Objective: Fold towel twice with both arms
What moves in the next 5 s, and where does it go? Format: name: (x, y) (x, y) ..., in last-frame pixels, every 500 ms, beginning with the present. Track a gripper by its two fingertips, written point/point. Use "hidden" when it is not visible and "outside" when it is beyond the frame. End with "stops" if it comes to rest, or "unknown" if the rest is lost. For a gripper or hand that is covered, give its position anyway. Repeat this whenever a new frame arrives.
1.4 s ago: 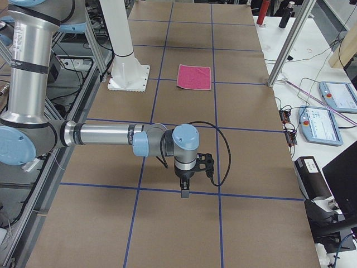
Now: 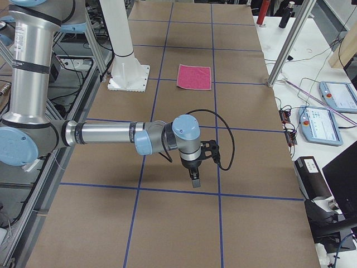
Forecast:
robot's left gripper: outside outside outside (208, 9)/(206, 11) (202, 21)/(203, 22) (197, 35)/(200, 35) (190, 46)/(193, 47) (184, 55)/(187, 57) (181, 59)/(184, 61) (181, 62)/(183, 64) (180, 64)/(182, 65)
robot's right gripper: (193, 166)/(197, 185) (197, 161)/(202, 179) (199, 150)/(204, 169) (203, 126)/(203, 143) (201, 107)/(198, 123) (200, 95)/(195, 110) (195, 88)/(189, 101) (190, 80)/(183, 91) (182, 76)/(176, 85) stops

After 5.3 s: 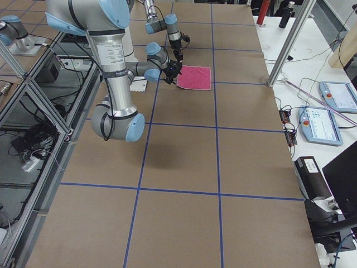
robot's right gripper: (181, 75)/(175, 84) (181, 75)/(175, 84) (181, 75)/(175, 84) (179, 78)/(174, 86) (178, 83)/(174, 88) stops

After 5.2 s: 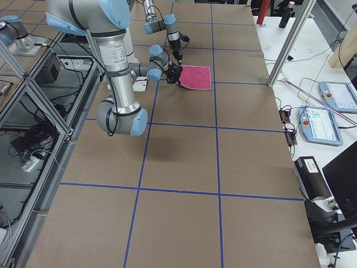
robot's left gripper: (181, 65)/(181, 65) (180, 62)/(180, 62) (178, 60)/(178, 60) (179, 61)/(179, 61) (185, 62)/(185, 62) (193, 61)/(193, 61) (196, 63)/(196, 63) (198, 64)/(198, 64) (198, 61)/(201, 63) (196, 60)/(200, 62) (195, 60)/(199, 62)
robot's right gripper: (180, 83)/(180, 83) (179, 78)/(179, 78) (173, 77)/(173, 77) (181, 81)/(181, 81) (190, 82)/(190, 82) (192, 82)/(192, 82) (193, 84)/(193, 84) (194, 85)/(194, 85) (201, 79)/(196, 87) (206, 78)/(200, 89) (215, 86)/(212, 97)

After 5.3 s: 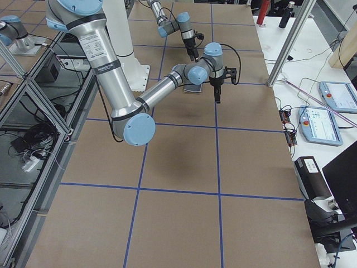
pink and grey towel: (193, 80) (193, 80) (193, 80) (193, 80) (193, 80) (193, 80) (193, 80) (193, 78) (194, 75) (195, 73) (196, 72)
robot's left gripper: (193, 61)/(197, 63) (188, 64)/(192, 66) (188, 67)/(191, 68) (188, 68)/(191, 69) (189, 68)/(191, 69) (189, 68)/(191, 68) (189, 68)/(191, 68) (190, 67)/(190, 67) (194, 62)/(194, 62) (197, 59)/(197, 59) (197, 58)/(197, 58)
robot's right gripper: (220, 92)/(220, 104) (225, 105)/(230, 117) (226, 111)/(232, 123) (226, 111)/(231, 124) (226, 111)/(231, 124) (226, 111)/(231, 124) (226, 111)/(231, 124) (226, 112)/(231, 125) (225, 120)/(231, 133) (214, 145)/(222, 161) (205, 158)/(213, 176)

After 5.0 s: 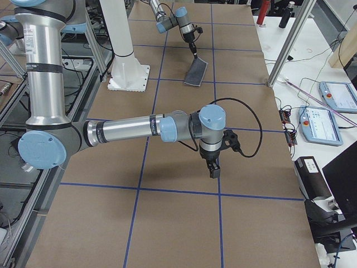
pink and grey towel: (196, 72) (193, 75) (193, 77) (193, 78) stops
robot's left gripper: (197, 58)/(197, 58) (191, 65)/(191, 65) (190, 71)/(190, 71) (191, 76)/(191, 76) (193, 78)/(193, 78) (193, 79)/(193, 80) (193, 73)/(194, 77) (199, 56)/(198, 61) (207, 28)/(204, 34) (209, 6)/(205, 11) outside/(202, 4)
robot's right gripper: (205, 158)/(213, 176) (205, 158)/(213, 176) (205, 158)/(213, 176) (206, 158)/(213, 175) (206, 158)/(214, 175) (206, 158)/(213, 175) (204, 162)/(211, 180) (197, 176)/(202, 195) (192, 183)/(196, 203) stops

